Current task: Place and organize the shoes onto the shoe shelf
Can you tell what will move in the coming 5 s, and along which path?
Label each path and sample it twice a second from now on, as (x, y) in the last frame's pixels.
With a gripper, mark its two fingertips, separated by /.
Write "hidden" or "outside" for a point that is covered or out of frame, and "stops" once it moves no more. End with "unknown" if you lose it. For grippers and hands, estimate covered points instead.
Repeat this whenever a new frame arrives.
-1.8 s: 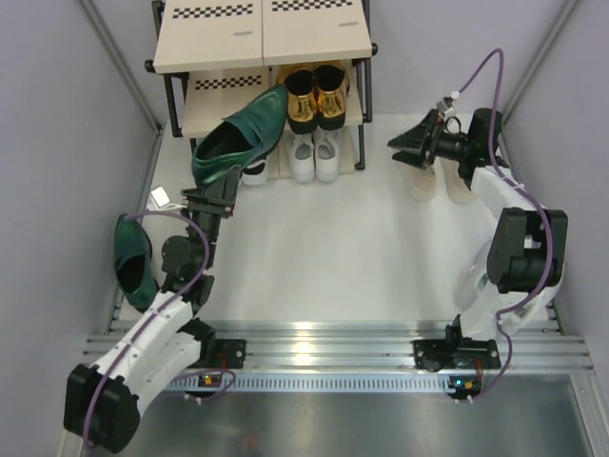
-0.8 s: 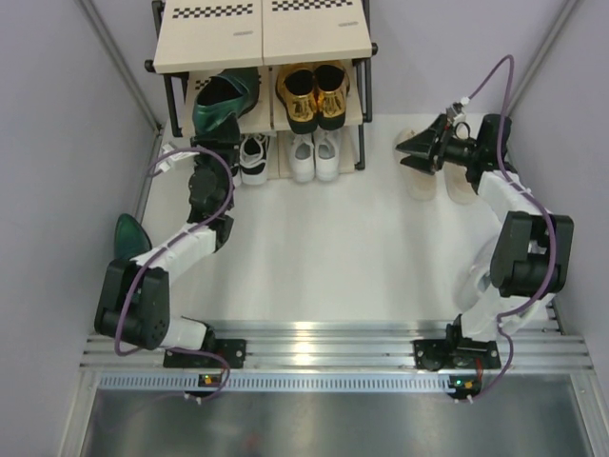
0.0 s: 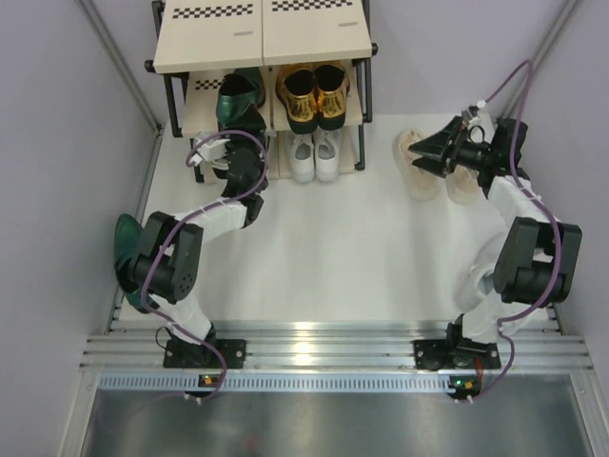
green loafer: (134, 263) (134, 263) (134, 263) (134, 263) (134, 263) (134, 263) hidden hidden hidden hidden (200, 243)
left gripper: (252, 105)/(255, 114) (251, 101)/(255, 110) (253, 97)/(257, 107) (258, 109)/(264, 134) (225, 142)/(248, 160) (195, 175)/(229, 187) (182, 206)/(189, 226) (172, 232)/(155, 262) (169, 228)/(148, 256) (166, 238)/(152, 261) (193, 240)/(187, 249)
right gripper: (408, 148)/(412, 163) (410, 148)/(414, 164) (412, 148)/(415, 164) (413, 149)/(416, 165) (410, 162)/(415, 171) (405, 177)/(414, 181) (395, 201)/(413, 207) (385, 221)/(412, 229) stops

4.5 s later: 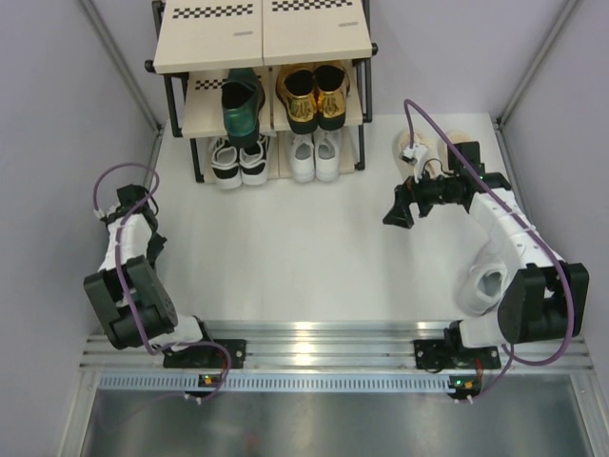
green loafer: hidden (200, 243) (308, 262) (352, 234) (361, 220) (369, 203) (376, 195) (384, 187) (387, 179) (391, 178) (383, 182)
left gripper: (166, 239)/(152, 262) (195, 240)/(190, 248) (311, 263)/(305, 267) (355, 240)/(347, 245) (358, 227)/(351, 232) (348, 210)/(342, 216) (351, 208)/(343, 217) (355, 206)/(344, 218) (360, 200)/(347, 216) (371, 199)/(358, 215) (363, 206)/(354, 216)
right gripper: (383, 222)/(409, 228) (382, 219)/(410, 226) (373, 205)/(400, 209) (387, 172)/(389, 222) (390, 172)/(384, 198) (383, 177)/(396, 188) (391, 167)/(403, 181) (398, 158)/(410, 174) (402, 151)/(414, 169) (402, 149)/(414, 168) (397, 152)/(409, 171)

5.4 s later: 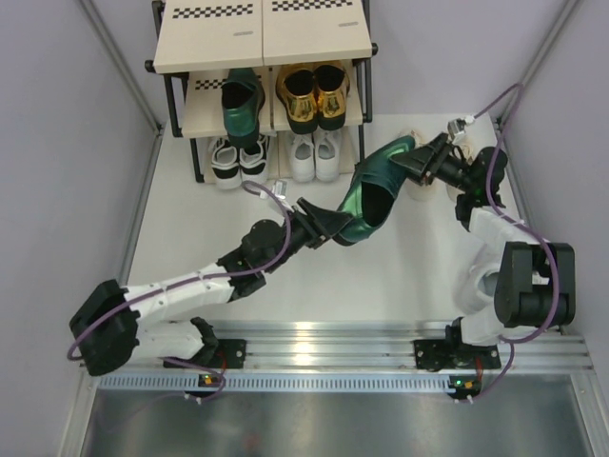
green loafer: (374, 190) (312, 199) (250, 208) (223, 185) (199, 160) (212, 153) (303, 126) (336, 82) (271, 54) (197, 48) (147, 51)
left gripper: (352, 216)/(344, 225) (297, 223)/(291, 234) (242, 229)/(238, 243) (220, 213)/(218, 228) (200, 195)/(202, 212) (214, 187)/(217, 204) (292, 157)/(290, 174) (312, 111)/(304, 129) (247, 88)/(241, 107) (184, 88)/(185, 107) (144, 89)/(148, 108)
right gripper: (390, 157)/(403, 174) (388, 166)/(399, 179) (386, 175)/(395, 184) (388, 175)/(398, 184) (391, 174)/(401, 184) (395, 174)/(404, 183) (397, 177)/(407, 184) (401, 179)/(409, 185) stops

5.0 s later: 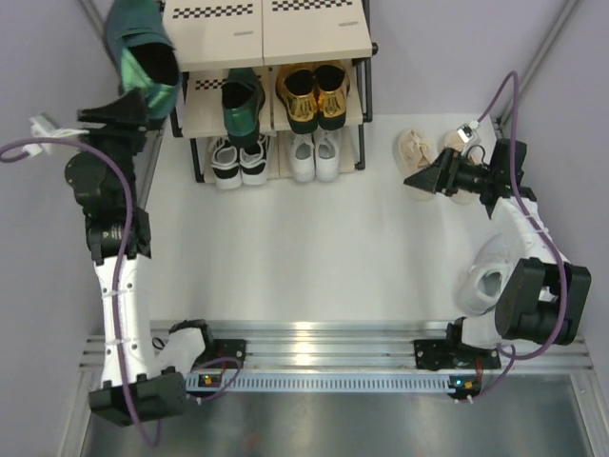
green loafer: (144, 51) (92, 90) (140, 142) (179, 152) (195, 146) (193, 130) (202, 113) (204, 106) stops
left gripper: (141, 89)/(146, 108) (94, 128)/(101, 145) (135, 169)/(140, 185) (164, 175)/(166, 191) (180, 165)/(183, 181) (179, 147)/(183, 163) (191, 129)/(194, 145) (195, 122)/(197, 139) (198, 122)/(200, 139) (198, 118)/(204, 150) (194, 115)/(202, 154)

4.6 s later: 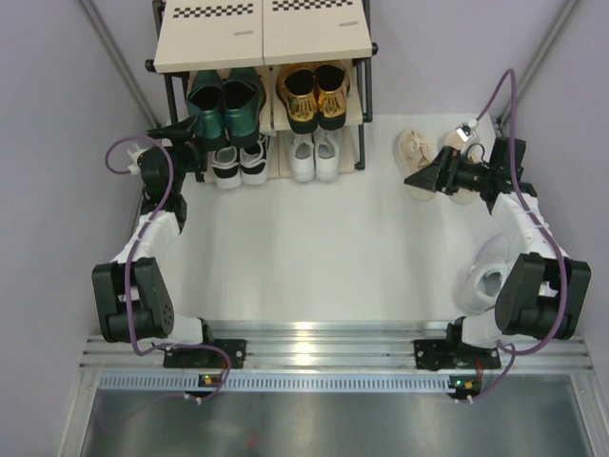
left gripper: (198, 116)/(205, 154) (193, 114)/(201, 153) (193, 119)/(200, 151) (194, 124)/(199, 147) (195, 128)/(199, 143) (193, 122)/(197, 138) (195, 118)/(199, 135) (192, 119)/(201, 143) (187, 123)/(192, 153) (190, 140)/(185, 169) (213, 180)/(205, 205)
right gripper: (403, 181)/(411, 186) (403, 181)/(411, 186) (404, 181)/(411, 186) (404, 181)/(412, 186) (404, 181)/(412, 186) (404, 181)/(412, 186) (405, 181)/(412, 186) (406, 181)/(413, 186) (409, 178)/(422, 185) (415, 168)/(437, 181) (417, 152)/(429, 177)

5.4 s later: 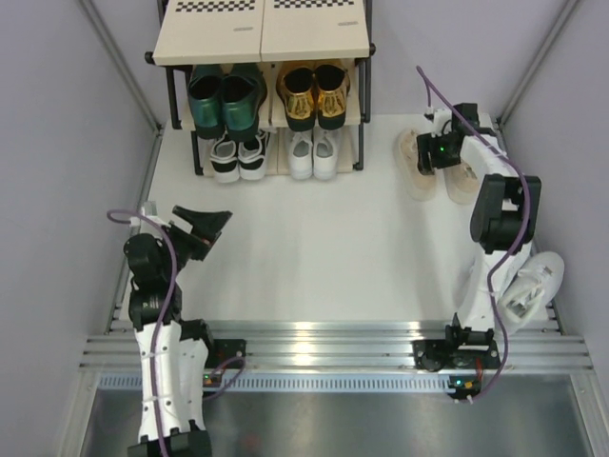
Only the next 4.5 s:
beige lace-up sneaker: (416, 165) (413, 166) (409, 168) (408, 182) (403, 180) (369, 204) (357, 182) (336, 91) (244, 23) (174, 10)
left gripper: (232, 212)/(221, 234) (301, 209)/(292, 224) (373, 204)/(366, 213) (406, 201)/(396, 210) (401, 198)/(394, 206) (365, 216)/(359, 222) (344, 201)/(337, 209) (322, 121)/(313, 132) (240, 39)/(234, 52) (176, 23)/(173, 40)
right gripper: (419, 139)/(422, 173) (420, 155)/(425, 178) (421, 172)/(428, 183) (423, 189)/(429, 199) (411, 190)/(422, 200) (392, 199)/(416, 207) (405, 192)/(431, 205) (417, 172)/(440, 189) (415, 180)/(438, 196) (415, 181)/(438, 197)

